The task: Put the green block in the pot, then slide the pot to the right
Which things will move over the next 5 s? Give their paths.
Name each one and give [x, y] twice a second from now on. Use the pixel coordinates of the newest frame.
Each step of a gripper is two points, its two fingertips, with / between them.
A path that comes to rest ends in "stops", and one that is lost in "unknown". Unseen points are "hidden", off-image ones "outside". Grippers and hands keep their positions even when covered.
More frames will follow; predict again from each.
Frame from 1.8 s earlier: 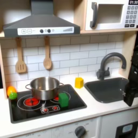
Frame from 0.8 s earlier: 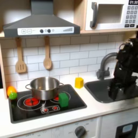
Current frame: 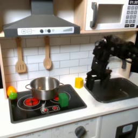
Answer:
gripper: [89, 89]/[99, 87] [76, 87]/[86, 85] [65, 86]/[75, 84] [56, 89]/[67, 87] [54, 91]/[65, 89] [58, 91]/[69, 90] [57, 94]/[68, 93] [57, 97]/[68, 96] [57, 101]/[68, 99] [56, 104]/[66, 102] [56, 104]/[66, 102]

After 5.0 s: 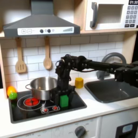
green block: [64, 100] [65, 100] [65, 100] [65, 96] [63, 88] [61, 81] [55, 79] [50, 78] [47, 83] [44, 87] [45, 89]
gripper: [56, 104]/[66, 102] [58, 104]/[65, 103] [59, 104]/[65, 103] [61, 99]/[67, 98] [58, 90]/[64, 89] [55, 83]/[61, 82] [48, 80]/[54, 80] [45, 81]/[50, 80] [41, 81]/[46, 80] [38, 81]/[48, 79] [38, 83]/[48, 81]

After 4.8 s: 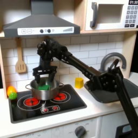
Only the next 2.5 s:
green block: [44, 89] [46, 89] [48, 89] [52, 89] [58, 89] [63, 89]
steel pot: [45, 88] [47, 88] [49, 88] [54, 88] [60, 89] [65, 89]
gripper: [37, 81]/[48, 80] [39, 86]/[49, 84] [46, 88]/[56, 86] [52, 88]/[62, 86] [58, 88]/[69, 87] [64, 88]/[74, 87]

